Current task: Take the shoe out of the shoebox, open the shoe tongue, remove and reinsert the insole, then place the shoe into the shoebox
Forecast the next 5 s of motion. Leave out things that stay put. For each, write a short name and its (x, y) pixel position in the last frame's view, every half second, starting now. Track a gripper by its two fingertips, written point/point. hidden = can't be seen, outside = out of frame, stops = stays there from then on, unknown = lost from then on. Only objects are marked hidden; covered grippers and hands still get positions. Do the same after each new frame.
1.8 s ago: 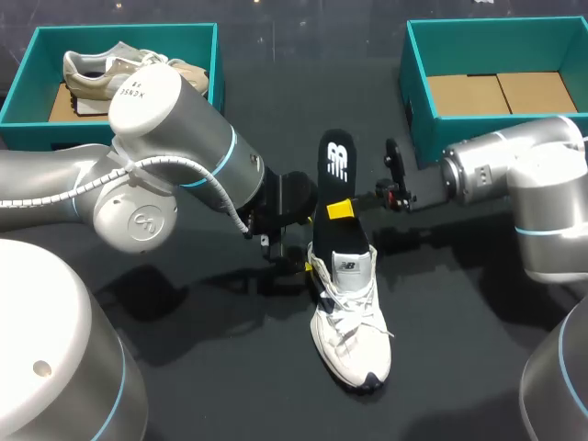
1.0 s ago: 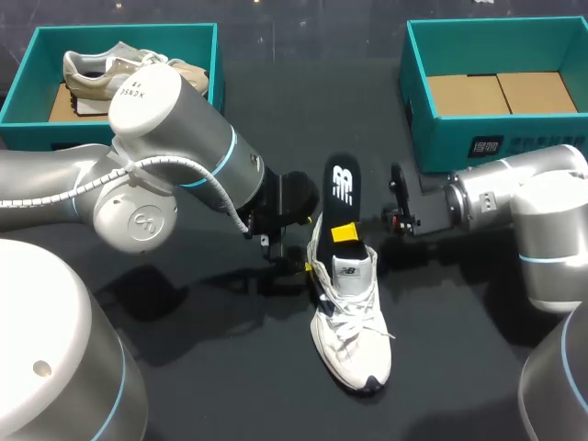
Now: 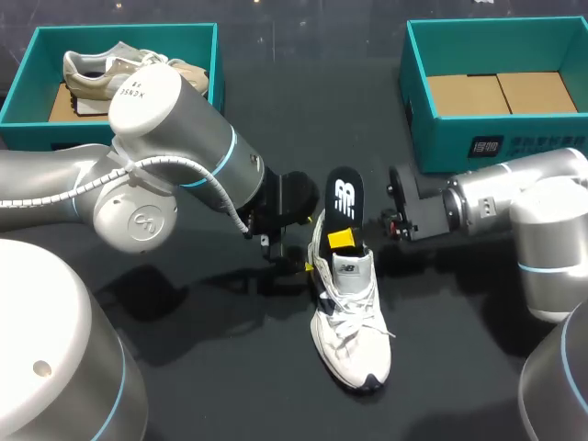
black insole with white logo: (346, 257) (347, 266) (347, 274) (347, 282) (347, 283) (347, 283) (347, 286) (348, 290) (348, 294) (349, 301) (349, 301)
robot's right gripper: (328, 242)/(327, 239) (326, 224)/(325, 222) (328, 227)/(328, 227) (327, 250)/(327, 250) (326, 241)/(326, 238) (332, 224)/(332, 223) (327, 240)/(327, 240) (327, 243)/(327, 241) (331, 230)/(332, 229) (328, 248)/(328, 247) (325, 238)/(328, 235)

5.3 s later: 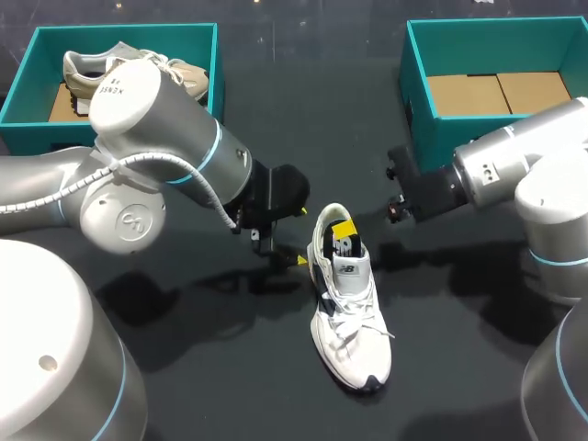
robot's left gripper: (300, 218)/(301, 261) (288, 209)/(283, 253) (256, 191)/(241, 232) (224, 167)/(201, 206) (184, 121)/(155, 160) (172, 108)/(142, 146) stops
robot's right gripper: (334, 234)/(338, 232) (357, 225)/(362, 224) (391, 211)/(399, 214) (407, 196)/(419, 201) (390, 188)/(392, 189) (358, 193)/(358, 193) (347, 197)/(347, 197) (330, 209)/(330, 209) (330, 211)/(330, 211) (345, 234)/(345, 234) (347, 230)/(348, 230)

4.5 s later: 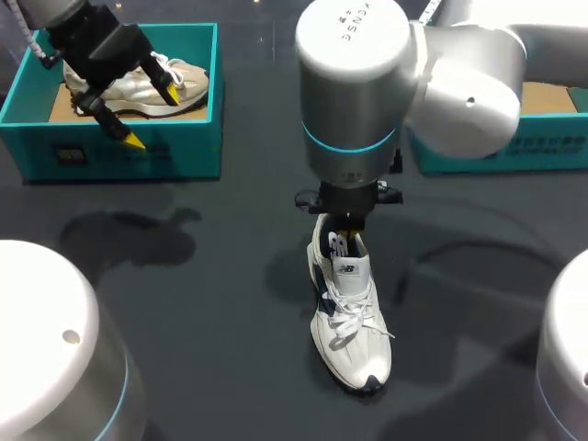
robot's right gripper: (345, 234)/(345, 234) (347, 230)/(348, 230) (345, 233)/(346, 233) (348, 250)/(348, 250) (345, 250)/(345, 250) (349, 256)/(349, 256) (340, 245)/(340, 245) (336, 241)/(336, 241) (336, 263)/(337, 263) (335, 239)/(335, 239) (324, 253)/(324, 253)

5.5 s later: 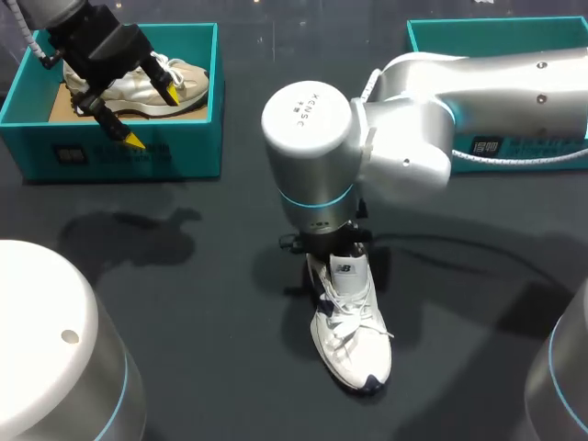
robot's right gripper: (329, 268)/(329, 268) (332, 258)/(332, 258) (335, 257)/(335, 257) (335, 256)/(338, 256) (329, 261)/(347, 255) (318, 264)/(359, 252) (311, 268)/(360, 254) (318, 269)/(362, 257) (319, 273)/(368, 262) (324, 282)/(373, 271) (330, 302)/(383, 295)

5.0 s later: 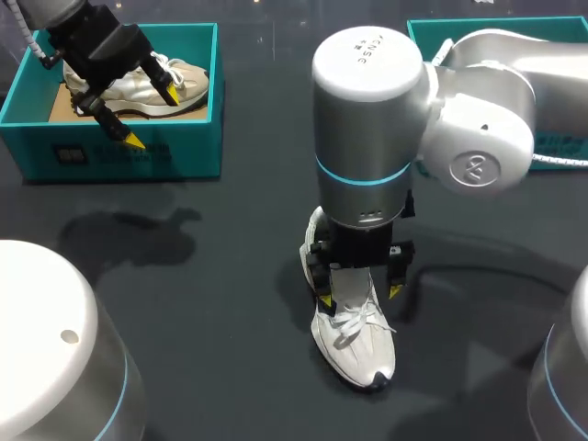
robot's right gripper: (330, 302)/(383, 295) (347, 323)/(385, 319) (359, 311)/(377, 308) (342, 285)/(357, 282) (338, 284)/(351, 281) (337, 270)/(349, 266) (328, 255)/(343, 248) (320, 242)/(340, 215) (328, 250)/(338, 202) (324, 238)/(316, 189) (327, 229)/(316, 183)

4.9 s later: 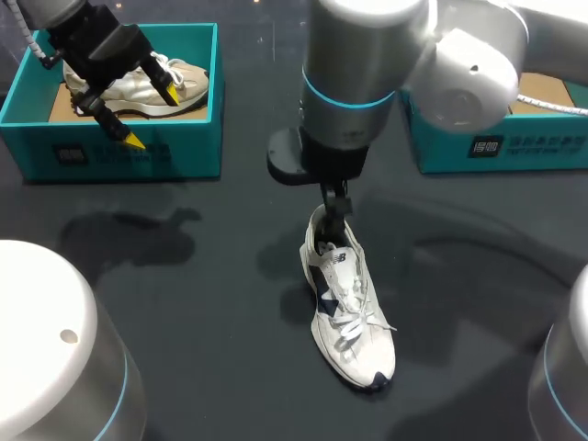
white sneaker with navy trim: (347, 299) (347, 299) (347, 299) (347, 299) (347, 299) (348, 300) (356, 297) (366, 285) (397, 231) (417, 219) (444, 184)
robot's right gripper: (328, 232)/(318, 185) (329, 228)/(315, 185) (330, 233)/(314, 193) (328, 236)/(315, 203) (326, 239)/(317, 214) (325, 240)/(318, 221) (323, 235)/(320, 229) (333, 216)/(330, 209) (363, 160)/(360, 153) (379, 147)/(376, 139) (391, 125)/(388, 118)

